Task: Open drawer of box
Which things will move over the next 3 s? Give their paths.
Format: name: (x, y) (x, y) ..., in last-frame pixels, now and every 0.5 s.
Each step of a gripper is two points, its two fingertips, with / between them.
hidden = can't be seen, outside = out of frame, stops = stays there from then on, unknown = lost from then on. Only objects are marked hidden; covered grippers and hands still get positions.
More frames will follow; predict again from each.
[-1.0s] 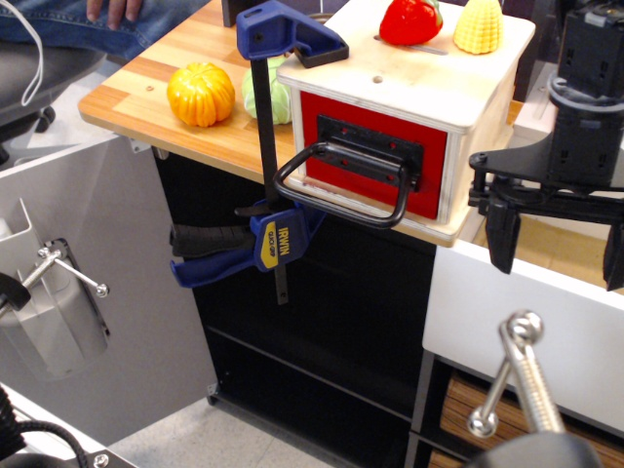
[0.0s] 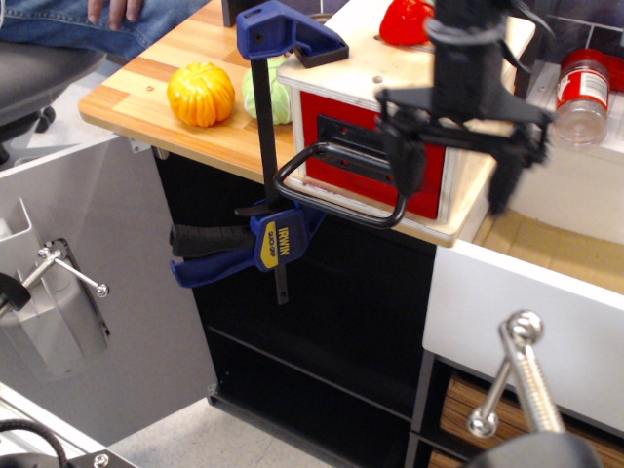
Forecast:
red-fronted wooden drawer with black handle: (378, 142) (378, 142) (378, 142) (378, 142) (367, 158) (340, 192) (329, 205)
black robot gripper: (408, 195)/(497, 213) (368, 179)/(445, 202) (330, 174)/(400, 198) (310, 178)/(375, 204) (291, 207)/(355, 236) (255, 254)/(321, 285) (241, 269)/(308, 301)

